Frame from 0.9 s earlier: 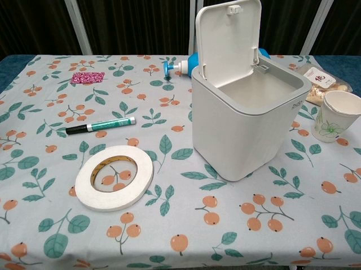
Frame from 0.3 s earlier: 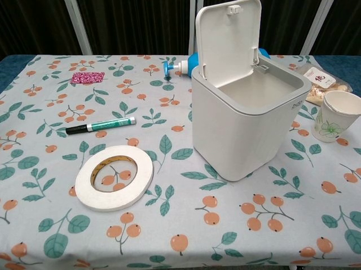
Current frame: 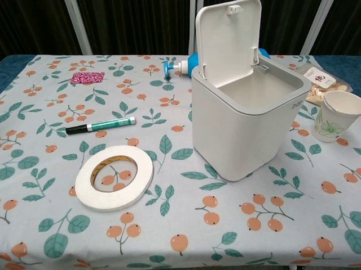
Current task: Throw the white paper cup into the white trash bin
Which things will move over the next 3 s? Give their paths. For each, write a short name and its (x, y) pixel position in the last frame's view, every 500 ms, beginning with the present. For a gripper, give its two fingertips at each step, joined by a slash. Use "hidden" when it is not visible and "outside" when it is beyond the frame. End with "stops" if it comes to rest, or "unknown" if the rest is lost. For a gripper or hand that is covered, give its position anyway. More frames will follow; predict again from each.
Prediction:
white paper cup with green flower print: (336, 116) (336, 116) (338, 119) (340, 88) (312, 47) hidden (236, 124)
black robot gripper: outside (312, 83)/(338, 138) (310, 94)/(333, 133) (322, 72)/(338, 101) (298, 37)/(306, 63) (291, 25)/(287, 63) outside

